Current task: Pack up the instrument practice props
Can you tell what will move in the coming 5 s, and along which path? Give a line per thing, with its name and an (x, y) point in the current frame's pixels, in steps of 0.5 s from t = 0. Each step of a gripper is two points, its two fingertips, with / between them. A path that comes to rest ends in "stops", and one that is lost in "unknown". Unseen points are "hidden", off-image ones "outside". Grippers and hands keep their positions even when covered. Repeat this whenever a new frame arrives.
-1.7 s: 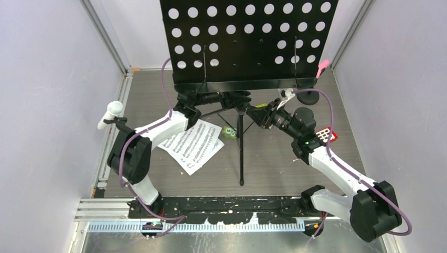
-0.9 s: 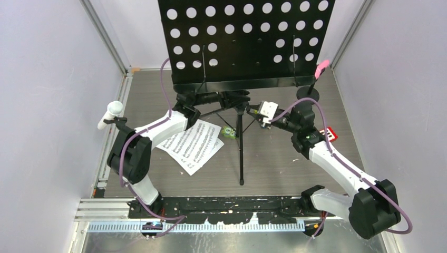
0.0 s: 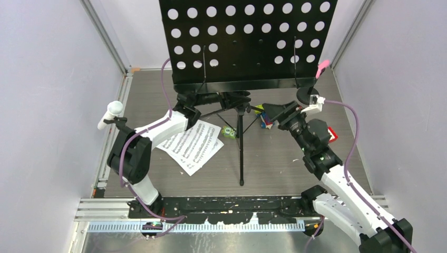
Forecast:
robot's right gripper: (264, 105)/(272, 110) (245, 106)/(246, 116) (248, 108)/(248, 116) (248, 110)/(248, 116) (248, 110)/(249, 113) (247, 113)/(250, 110) (249, 115)/(251, 110) (254, 123)/(265, 110) (261, 106)/(266, 112) (253, 110)/(256, 120) (251, 108)/(252, 117)

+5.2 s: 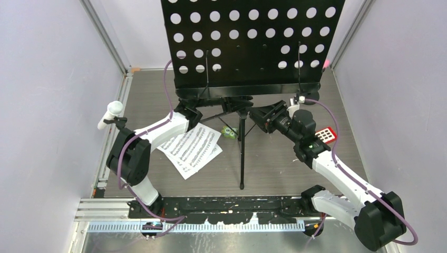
robot's right gripper: (250, 110)/(251, 116) (250, 111)/(251, 115) (247, 112)/(250, 112) (248, 116)/(251, 110) (250, 119)/(252, 112) (249, 136)/(259, 113) (253, 131)/(264, 124) (238, 145)/(246, 140) (238, 144)/(239, 143) (238, 144)/(240, 142) (239, 140)/(241, 138)

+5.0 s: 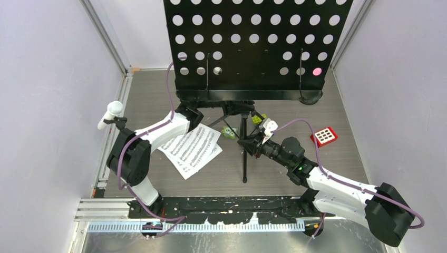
black perforated music stand: (253, 60) (252, 61) (256, 62) (255, 63) (250, 64) (248, 63) (247, 58) (252, 59) (260, 62) (261, 63) (264, 65)
multicoloured block toy: (261, 126) (261, 126) (260, 127) (259, 127) (257, 129) (254, 131) (251, 134) (252, 142) stops
robot's left gripper: (255, 105)/(255, 109) (253, 102)/(254, 118) (246, 100)/(248, 118) (235, 111)/(239, 126) (236, 115)/(239, 123) (237, 118)/(238, 120) (239, 116)/(240, 118) (245, 117)/(245, 120) (248, 121)/(248, 123) stops
robot's right gripper: (239, 140)/(241, 138) (240, 140)/(242, 137) (242, 139)/(245, 136) (243, 139)/(245, 137) (241, 140)/(244, 137) (242, 136)/(245, 133) (241, 132)/(244, 129) (245, 133)/(248, 130) (249, 138)/(258, 127) (257, 135)/(273, 121) (249, 126)/(261, 117)

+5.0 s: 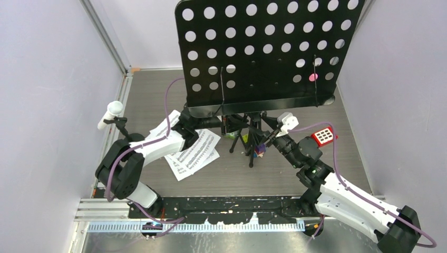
black perforated music stand: (264, 65) (254, 58) (267, 66) (264, 67) (262, 68) (260, 65) (256, 63) (251, 64) (238, 72) (243, 86) (248, 88)
robot's left gripper: (249, 122)/(249, 125) (247, 119)/(248, 121) (250, 123)/(250, 125) (249, 124)/(252, 135) (246, 132)/(246, 134) (247, 131)/(248, 134) (248, 126)/(248, 129) (245, 123)/(246, 126) (228, 133)/(229, 136) (230, 151)/(231, 153) (240, 147)/(241, 149)
robot's right gripper: (249, 126)/(261, 117) (248, 117)/(258, 111) (246, 121)/(253, 116) (249, 117)/(252, 115) (248, 120)/(252, 117) (249, 119)/(252, 116) (249, 114)/(252, 111) (246, 110)/(249, 106) (231, 117)/(233, 113) (231, 139)/(234, 135) (240, 136)/(243, 131)

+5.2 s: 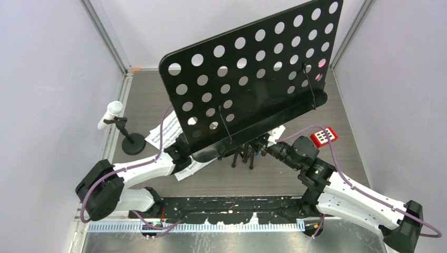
black perforated music stand: (249, 86) (247, 84) (249, 87) (252, 88) (255, 87) (254, 87) (252, 85) (248, 76) (243, 75) (236, 76) (233, 76)
robot's left gripper: (243, 145)/(243, 148) (242, 143)/(243, 145) (242, 143)/(243, 145) (243, 143)/(244, 146) (243, 141)/(245, 150) (231, 141)/(237, 158) (216, 130)/(225, 150) (207, 121)/(219, 143) (158, 117)/(176, 147) (185, 97)/(198, 116) (172, 99)/(182, 119)
robot's right gripper: (243, 135)/(246, 131) (247, 137)/(253, 129) (247, 142)/(263, 125) (234, 135)/(251, 121) (236, 134)/(245, 125) (237, 133)/(247, 124) (236, 133)/(246, 124) (237, 130)/(247, 122) (237, 128)/(247, 120) stops

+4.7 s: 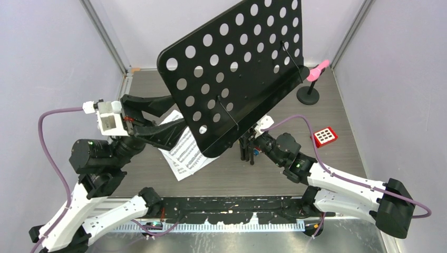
black perforated music stand: (233, 76) (232, 75) (231, 74) (232, 73) (225, 62) (210, 55) (194, 59) (180, 70) (180, 73) (179, 79) (177, 85)
multicoloured block toy: (251, 145) (251, 145) (251, 145) (253, 141) (259, 132) (266, 124) (266, 119) (260, 116) (257, 112) (252, 111) hidden
robot's left gripper: (182, 95)/(193, 115) (174, 101)/(183, 122) (186, 105)/(190, 116) (198, 105)/(198, 106) (195, 92)/(195, 93) (192, 81)/(193, 81) (179, 83)/(180, 82) (171, 89)/(173, 88) (167, 93)/(168, 92) (167, 98)/(169, 97) (162, 105)/(164, 104)
robot's right gripper: (235, 128)/(245, 119) (236, 124)/(247, 116) (237, 124)/(247, 116) (238, 121)/(248, 113) (242, 109)/(252, 101) (242, 101)/(251, 92) (236, 103)/(242, 94) (230, 108)/(235, 100) (228, 104)/(233, 96) (230, 110)/(236, 101) (227, 119)/(233, 110)

